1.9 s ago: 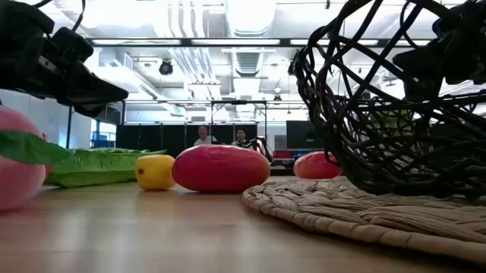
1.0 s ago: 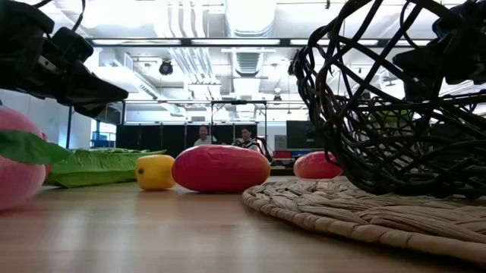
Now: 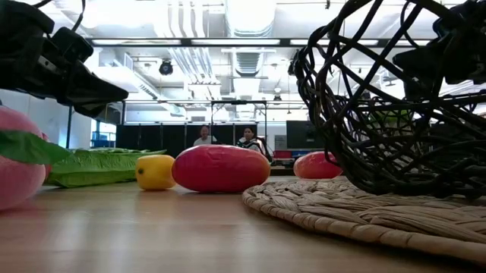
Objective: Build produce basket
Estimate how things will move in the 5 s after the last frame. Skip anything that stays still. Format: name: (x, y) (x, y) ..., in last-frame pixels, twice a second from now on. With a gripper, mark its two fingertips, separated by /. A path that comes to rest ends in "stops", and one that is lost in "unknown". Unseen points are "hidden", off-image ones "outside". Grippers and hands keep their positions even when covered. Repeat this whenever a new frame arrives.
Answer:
green and white celery stalk: hidden hidden hidden hidden hidden hidden (249, 127) hidden (399, 59) (414, 93) (414, 111)
robot's right gripper: (383, 77)/(383, 77) (370, 69)/(370, 69) (327, 91)/(328, 94) (246, 104)/(257, 110) (211, 144)/(235, 144) (219, 171)/(237, 166) (235, 119)/(236, 119) outside (369, 77)/(371, 79) (433, 118)/(434, 119) (442, 144)/(443, 145)

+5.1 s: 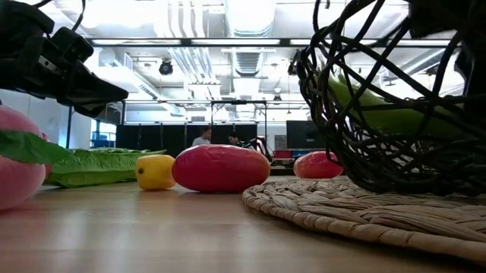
green and white celery stalk: (414, 115) (399, 82) (399, 97) (394, 108) (380, 105) (359, 90) (368, 103) (375, 113) (380, 121) (388, 89) (393, 36)
black wicker basket: (405, 102) (400, 101) (399, 101) (394, 101) (381, 101) (362, 100) (369, 101) (372, 101) (372, 101) (369, 101) (365, 101)
robot's right gripper: (441, 135)/(440, 137) (423, 77)/(418, 92) (433, 97)/(436, 102) (418, 134)/(418, 135) (389, 98)/(389, 98) (348, 46)/(349, 47) (360, 86)/(362, 86) (362, 81)/(366, 92) (355, 143)/(355, 136) (354, 109)/(354, 109) (348, 15)/(349, 16)

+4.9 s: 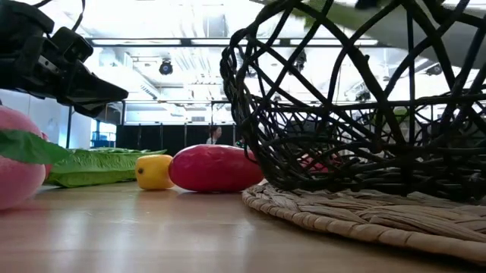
green and white celery stalk: (395, 23) (388, 74) (384, 112) (384, 116) (384, 116) (384, 116) (384, 116) (384, 116) (384, 116) (390, 116) (401, 115)
red mango with green stem: (319, 165) (319, 165) (319, 165) (319, 165) (319, 165) (319, 165) (319, 165) (324, 130) (330, 93) (347, 92) (369, 141)
black wicker basket: (364, 101) (367, 101) (369, 101) (369, 101) (369, 101) (369, 101) (369, 101) (369, 101) (369, 101) (372, 101) (377, 101)
robot's right gripper: (349, 15)/(349, 17) (350, 85)/(352, 85) (342, 79)/(355, 87) (322, 0)/(333, 22) (277, 74)/(291, 77) (294, 127)/(311, 125) (297, 162)/(312, 158) (298, 125)/(309, 122) (293, 0)/(305, 17) (307, 123)/(318, 126) (357, 105)/(360, 107)

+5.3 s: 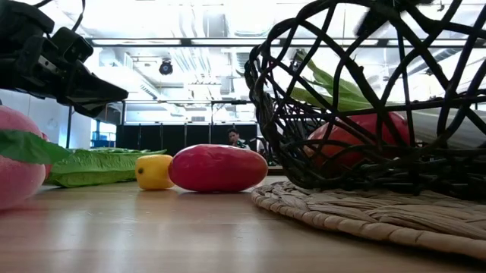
green romaine lettuce: (102, 167) (102, 167) (102, 167) (102, 167) (111, 152) (134, 113) (156, 75) (110, 0) (156, 0) (238, 5) (315, 20)
robot's left gripper: (122, 100)/(122, 100) (122, 99)/(122, 99) (121, 24)/(121, 24) (121, 76)/(122, 74) (110, 139)/(121, 147) (114, 164)/(121, 174) (184, 63)/(185, 62) outside outside outside outside
robot's right gripper: (340, 6)/(343, 40) outside outside outside outside outside outside/(350, 2) outside outside outside (322, 7)/(326, 10)

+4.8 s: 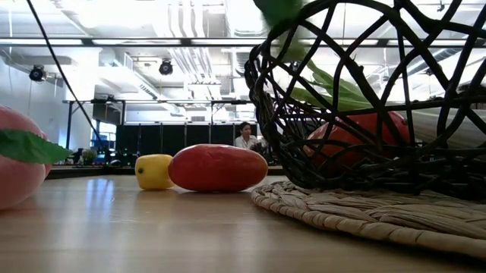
green and white celery stalk: (399, 115) (399, 115) (399, 117) (400, 119) (403, 120) (406, 121) (406, 118) (406, 119) stops
red mango with green stem: (360, 143) (360, 143) (360, 143) (358, 143) (354, 143) (350, 143) (349, 143) (349, 143) (347, 143) stops
green romaine lettuce: (287, 8) (356, 39) (379, 62) (378, 75) (382, 83) (386, 91) (387, 67) (387, 78) (387, 96) stops
black wicker basket: (377, 101) (377, 101) (377, 101) (380, 101) (384, 102) (388, 102) stops
robot's left gripper: outside (164, 18)/(160, 9) (171, 39)/(168, 34) (171, 41)/(167, 36) (171, 42)/(167, 36) (170, 43)/(167, 37) (170, 43)/(167, 36) (171, 41)/(167, 34) (171, 41)/(167, 34) (164, 13)/outside (100, 29)/(84, 9)
robot's right gripper: outside (359, 53)/(363, 55) (357, 89)/(361, 90) (369, 116)/(373, 116) (366, 106)/(378, 109) (374, 103)/(385, 107) (388, 80)/(398, 89) (371, 84)/(383, 90) (367, 95)/(383, 100) outside/(351, 29) outside/(178, 25)

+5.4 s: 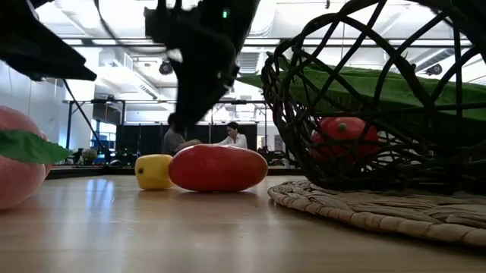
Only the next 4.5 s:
oblong red mango: (218, 168) (215, 149) (304, 29) (436, 50) (475, 90) hidden hidden hidden hidden hidden
pink peach with leaf: (11, 158) (11, 158) (11, 158) (11, 158) (11, 158) (11, 158) (11, 158) (14, 157) (22, 155) hidden
robot's left gripper: (92, 73)/(82, 60) (93, 80)/(82, 70) (93, 80)/(82, 69) (95, 76)/(85, 64) (95, 75)/(85, 62) (70, 16)/outside outside outside outside outside
robot's right gripper: (174, 129)/(185, 123) (182, 168)/(187, 158) outside (402, 59)/(425, 64) (417, 102)/(455, 106) outside/(313, 27) outside/(59, 24) outside/(42, 108) outside/(31, 144) outside

